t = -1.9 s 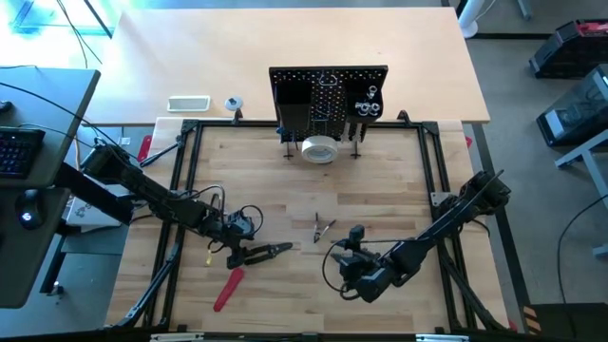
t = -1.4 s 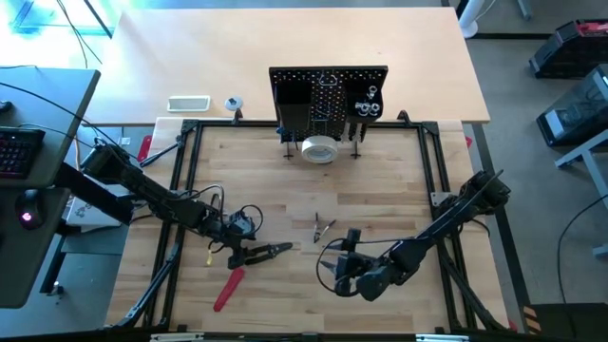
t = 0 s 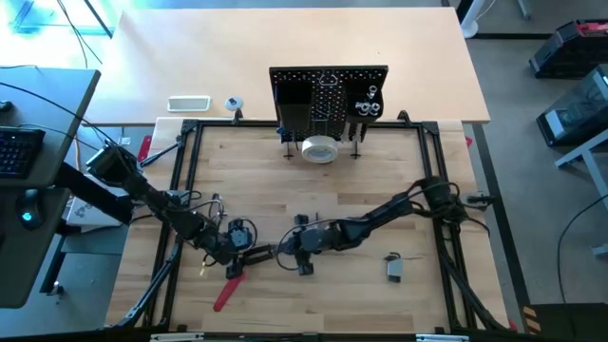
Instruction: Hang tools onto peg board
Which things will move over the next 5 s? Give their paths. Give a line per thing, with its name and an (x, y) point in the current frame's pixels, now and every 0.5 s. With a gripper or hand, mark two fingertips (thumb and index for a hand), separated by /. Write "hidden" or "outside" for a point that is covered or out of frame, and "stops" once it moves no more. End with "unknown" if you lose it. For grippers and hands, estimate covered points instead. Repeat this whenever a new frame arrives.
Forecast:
robot's right gripper: (284, 251)/(283, 247) (283, 249)/(283, 245) (287, 247)/(287, 247) (286, 244)/(286, 244) (287, 246)/(287, 246) (285, 248)/(285, 248) (285, 249)/(285, 248) (285, 248)/(285, 248) (284, 249)/(284, 249) (288, 258)/(286, 250) (290, 263)/(287, 252)

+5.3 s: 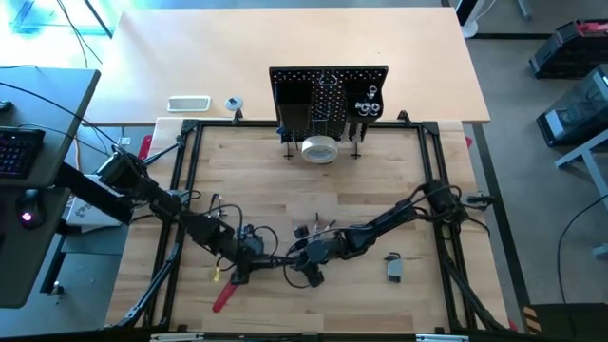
black wire stripper pliers: (273, 261) (277, 259) (280, 258) (282, 257) (282, 255) (283, 252) (283, 250) (284, 246) (285, 244) (287, 242) (289, 239)
robot's left gripper: (258, 256)/(257, 268) (264, 255)/(263, 267) (270, 254)/(269, 265) (274, 256)/(273, 266) (274, 252)/(273, 261) (276, 249)/(274, 261) (279, 240)/(277, 255) (281, 237)/(279, 253) (282, 239)/(280, 251) (284, 236)/(282, 248) (286, 235)/(285, 246)
robot's right gripper: (290, 266)/(286, 255) (291, 265)/(288, 254) (295, 261)/(292, 251) (296, 252)/(295, 246) (297, 247)/(297, 247) (298, 249)/(298, 249) (304, 242)/(304, 242) (302, 242)/(302, 242) (303, 243)/(303, 243) (307, 238)/(307, 238) (309, 238)/(309, 238)

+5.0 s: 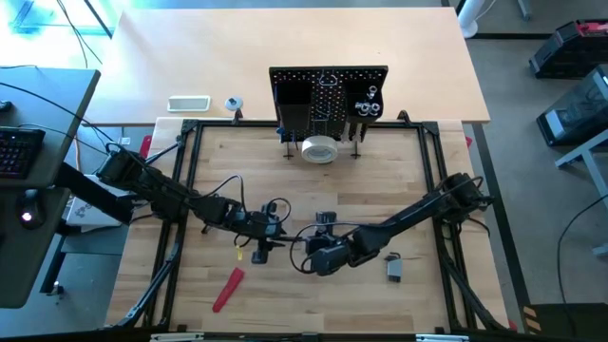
black wire stripper pliers: (289, 239) (293, 236) (296, 235) (299, 234) (303, 231) (313, 228) (319, 224) (321, 222) (326, 215) (337, 193) (340, 144)
robot's left gripper: (286, 235)/(285, 246) (295, 229)/(293, 241) (294, 233)/(292, 241) (294, 236)/(294, 237) (301, 232)/(301, 233) (318, 229)/(318, 230) (320, 225)/(319, 227) (321, 223)/(321, 224) (323, 216)/(321, 222) (323, 201)/(319, 219) (321, 207)/(317, 223)
robot's right gripper: (309, 238)/(309, 238) (313, 235)/(313, 235) (316, 233)/(316, 233) (317, 233)/(317, 232) (333, 234)/(336, 220) (344, 238)/(349, 224) (319, 228)/(324, 212) (318, 224)/(319, 219) (317, 214)/(317, 213) (327, 191)/(327, 191) (336, 141)/(336, 141)

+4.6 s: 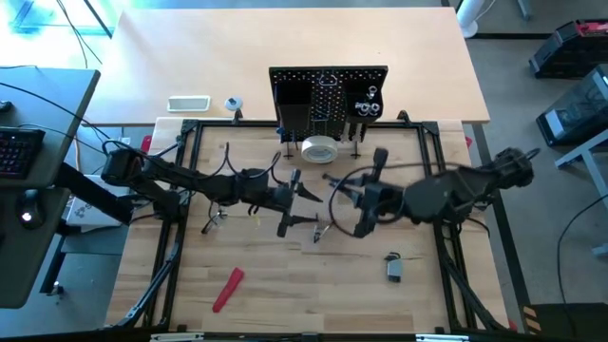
black wire stripper pliers: (340, 185) (340, 134) (335, 104) (332, 80) (332, 78) (332, 75) (332, 73) stops
hand on the right: outside outside outside outside outside outside (404, 339)/(400, 328) (397, 337)/(393, 325) (391, 334)/(388, 323) (386, 332)/(382, 320) (405, 337)/(401, 328)
robot's right gripper: (330, 183)/(330, 183) (336, 133)/(336, 133) (335, 103)/(335, 103) (342, 75)/(342, 75) (344, 63)/(344, 63) (338, 67)/(338, 67) (337, 67)/(337, 67) (334, 68)/(334, 68) (331, 73)/(331, 69) (326, 75)/(325, 69) (330, 76)/(329, 63)

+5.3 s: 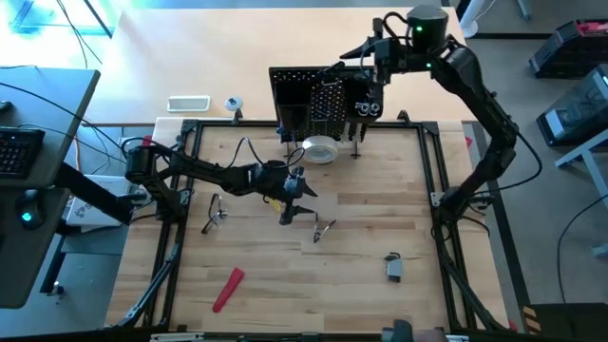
robot's left gripper: (317, 197)/(314, 212) (308, 207)/(304, 221) (313, 224)/(307, 238) (319, 233)/(312, 247) (317, 231)/(311, 245) (309, 230)/(305, 243) (306, 231)/(304, 245) (300, 232)/(299, 246) (302, 233)/(301, 247) (302, 232)/(300, 246) (307, 219)/(305, 234)
robot's right gripper: (339, 75)/(339, 60) (358, 98)/(357, 83) (380, 164)/(374, 151) (372, 228)/(366, 216) (343, 243)/(339, 232) (341, 235)/(339, 224) (338, 233)/(337, 223) (336, 228)/(334, 218) (336, 226)/(334, 216) (329, 229)/(328, 223) (329, 243)/(329, 243)

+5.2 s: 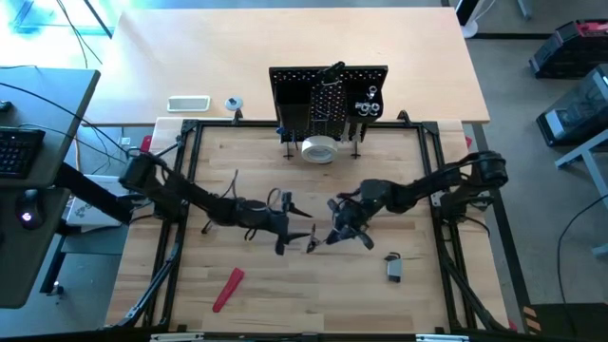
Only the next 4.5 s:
small metal spring clamp: (315, 240) (323, 237) (315, 246) (314, 245) (313, 245) (313, 244) (310, 239) (302, 230) (298, 202) (287, 173)
robot's left gripper: (312, 218)/(310, 234) (312, 218)/(308, 236) (316, 226)/(310, 244) (317, 231)/(311, 245) (316, 234)/(312, 243) (314, 237)/(311, 243) (311, 233)/(308, 239) (303, 225)/(301, 230) (294, 202)/(293, 207) (281, 176)/(281, 181)

